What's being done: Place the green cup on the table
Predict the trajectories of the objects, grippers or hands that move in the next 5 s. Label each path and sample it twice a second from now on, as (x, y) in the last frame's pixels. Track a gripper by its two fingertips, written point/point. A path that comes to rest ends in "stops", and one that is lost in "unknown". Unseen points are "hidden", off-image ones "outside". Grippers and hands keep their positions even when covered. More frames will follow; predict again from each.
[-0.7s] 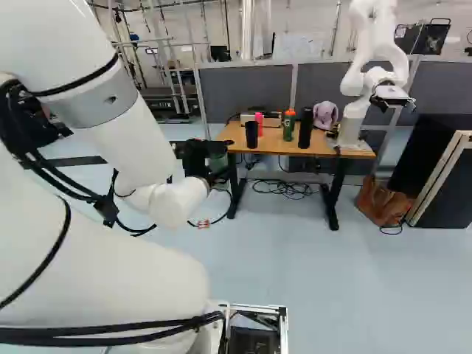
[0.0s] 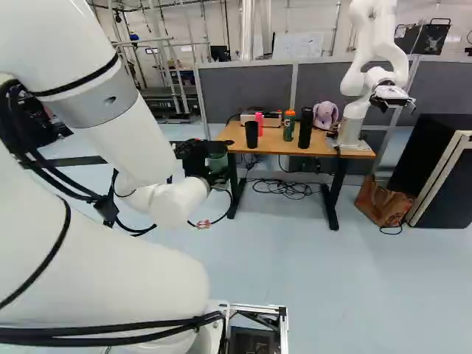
green cup: (218, 167) (218, 167) (217, 166) (217, 163) (219, 154) (221, 142) (224, 137) (228, 137) (232, 137) (235, 138) (236, 141)
left black gripper: (206, 169)/(229, 169) (206, 169)/(229, 169) (206, 168)/(229, 168) (206, 164)/(229, 164) (208, 154)/(230, 154) (211, 143)/(232, 143) (215, 138)/(234, 138) (219, 138)/(238, 138) (223, 137)/(241, 137) (225, 138)/(245, 138) (224, 141)/(249, 141)
right white gripper: (384, 111)/(412, 111) (411, 122)/(441, 122) (428, 129)/(458, 129) outside outside outside outside outside outside outside outside

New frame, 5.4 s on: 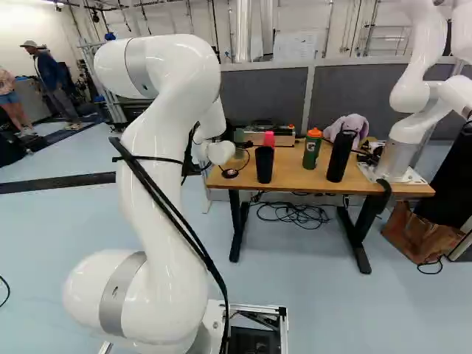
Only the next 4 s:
left black gripper: (223, 144)/(251, 144) (222, 142)/(251, 142) (218, 142)/(249, 142) (214, 144)/(247, 144) (211, 145)/(246, 145) (208, 148)/(245, 148) (201, 153)/(243, 153) (197, 161)/(241, 161) (193, 169)/(240, 169)

